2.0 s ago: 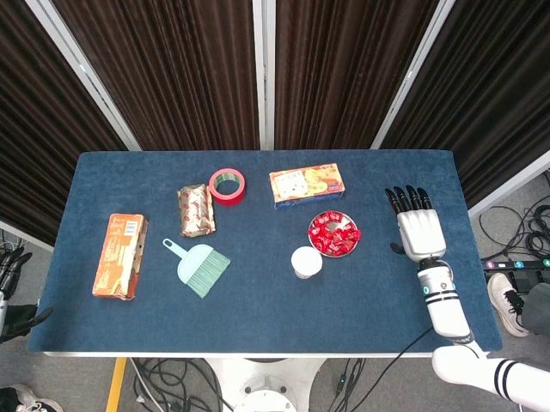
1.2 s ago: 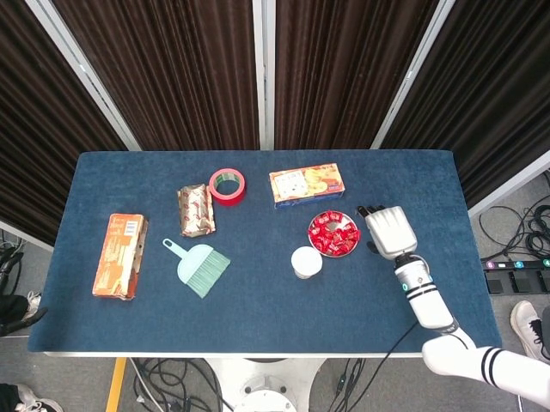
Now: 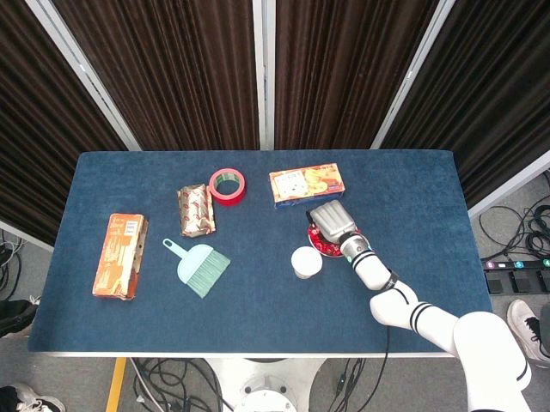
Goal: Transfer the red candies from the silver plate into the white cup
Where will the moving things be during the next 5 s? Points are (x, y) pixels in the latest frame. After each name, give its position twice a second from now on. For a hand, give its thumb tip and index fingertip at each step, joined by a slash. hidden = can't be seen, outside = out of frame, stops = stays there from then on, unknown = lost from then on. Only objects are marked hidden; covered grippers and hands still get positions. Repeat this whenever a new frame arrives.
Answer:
red wrapped candy: (315, 232) (315, 232) (315, 231) (312, 231) (315, 258) (303, 267) stops
left robot hand: (38, 306)/(10, 251) (35, 307)/(3, 253) (34, 307)/(2, 254) (36, 309)/(2, 255) (37, 311)/(3, 257) (32, 311)/(0, 257) (33, 309)/(0, 257) (29, 309)/(0, 257) (26, 307)/(0, 261) (27, 311)/(0, 275) (27, 311)/(0, 275)
right robot hand: (320, 236)/(310, 222) (317, 235)/(311, 226) (317, 233)/(313, 226) (315, 235)/(310, 227) (319, 262)/(313, 253) (315, 258)/(302, 239) (345, 238)/(333, 213) (337, 239)/(327, 218) (332, 239)/(323, 224) (329, 237)/(325, 230) (330, 235)/(325, 228)

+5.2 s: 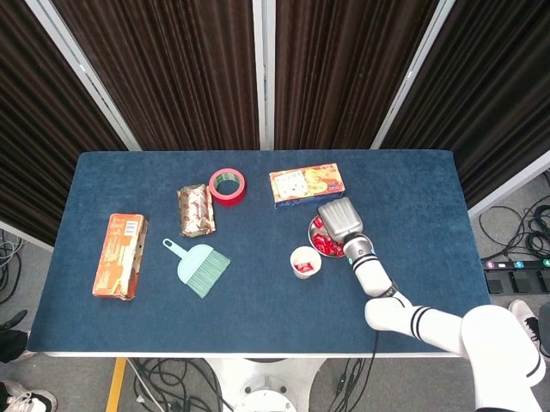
red wrapped candy: (327, 232) (311, 251) (300, 261) stops
red wrapped candy: hidden hidden (339, 235) hidden (339, 235) (338, 236) (337, 237) (337, 237) hidden (310, 255) (307, 257)
right robot hand: (330, 234)/(326, 227) (315, 255)/(305, 242) (310, 260)/(295, 238) (325, 248)/(311, 224) (344, 237)/(332, 216) (341, 239)/(333, 225) (340, 240)/(334, 231) (339, 240)/(334, 232) (334, 239)/(328, 231) (321, 249)/(313, 239) (312, 257)/(298, 240)

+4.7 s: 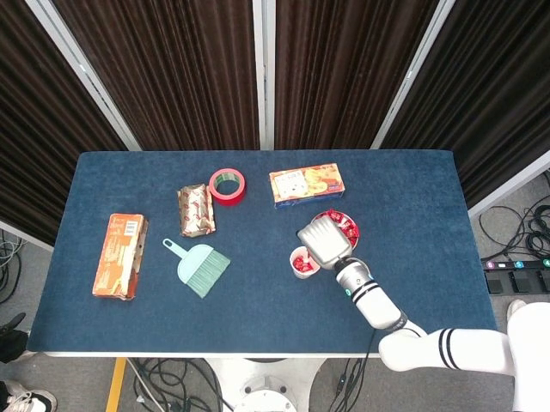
red wrapped candy: (353, 232) (353, 232) hidden hidden hidden hidden hidden hidden (340, 233) (315, 245) (306, 257)
right robot hand: (313, 257)/(304, 245) (312, 257)/(293, 234) (334, 239)/(327, 219) (336, 239)/(335, 216) (336, 239)/(340, 219) (336, 238)/(342, 223) (337, 238)/(343, 225) (339, 238)/(344, 228) (338, 238)/(339, 227) (318, 250)/(312, 239) (312, 259)/(299, 241)

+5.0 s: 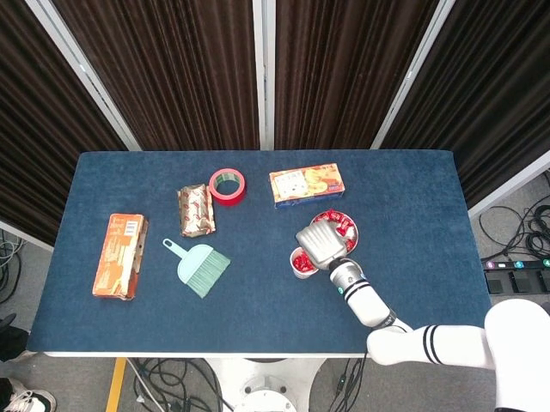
red wrapped candy: (344, 227) hidden (344, 227) (343, 228) hidden hidden hidden hidden hidden hidden (307, 263)
right robot hand: (312, 259)/(299, 241) (329, 240)/(314, 213) (339, 238)/(335, 214) (336, 239)/(334, 218) (336, 239)/(336, 224) (337, 238)/(337, 226) (328, 239)/(324, 229) (313, 249)/(306, 239) (305, 260)/(294, 247) (315, 249)/(301, 231) (329, 233)/(319, 215)

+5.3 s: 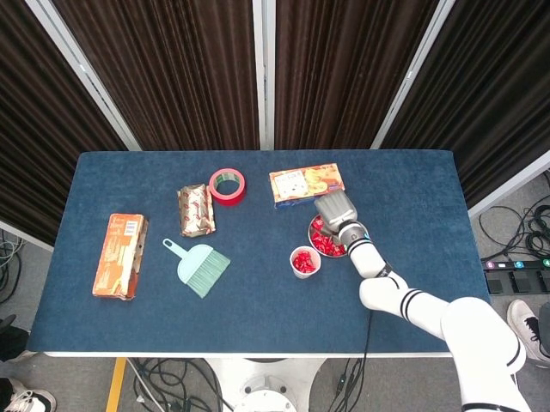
red wrapped candy: (321, 221) (320, 223) (319, 226) (320, 227) (315, 227) (303, 245) (299, 256) (302, 259) stops
left robot hand: (15, 315)/(0, 278) (14, 315)/(0, 278) (14, 315)/(0, 278) (13, 316)/(0, 279) (15, 315)/(0, 278) (17, 314)/(0, 277) (16, 313)/(0, 268) stops
right robot hand: (327, 232)/(319, 214) (324, 231)/(317, 218) (323, 231)/(318, 221) (324, 231)/(319, 223) (319, 231)/(314, 222) (308, 248)/(301, 239) (305, 255)/(291, 239) (314, 248)/(297, 227) (329, 246)/(318, 224) (333, 248)/(323, 229) (335, 248)/(326, 231)

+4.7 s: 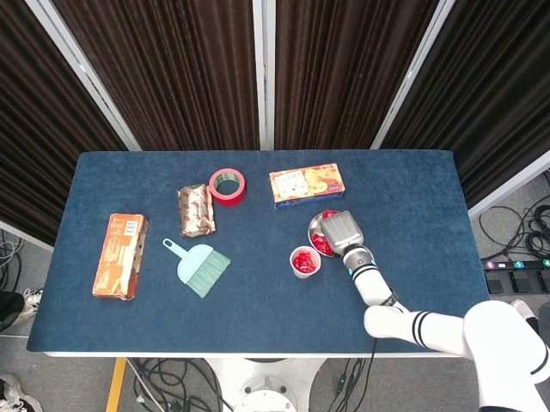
red wrapped candy: (334, 249) (334, 249) (334, 249) (334, 249) hidden hidden (335, 245) hidden (303, 255) stops
right robot hand: (333, 249)/(324, 232) (336, 248)/(327, 231) (333, 246)/(322, 227) (333, 250)/(325, 235) (335, 249)/(329, 237) (337, 248)/(332, 239) (337, 247)/(333, 239) (326, 245)/(320, 236) (308, 258)/(299, 247) (315, 247)/(301, 228) (321, 242)/(308, 222)

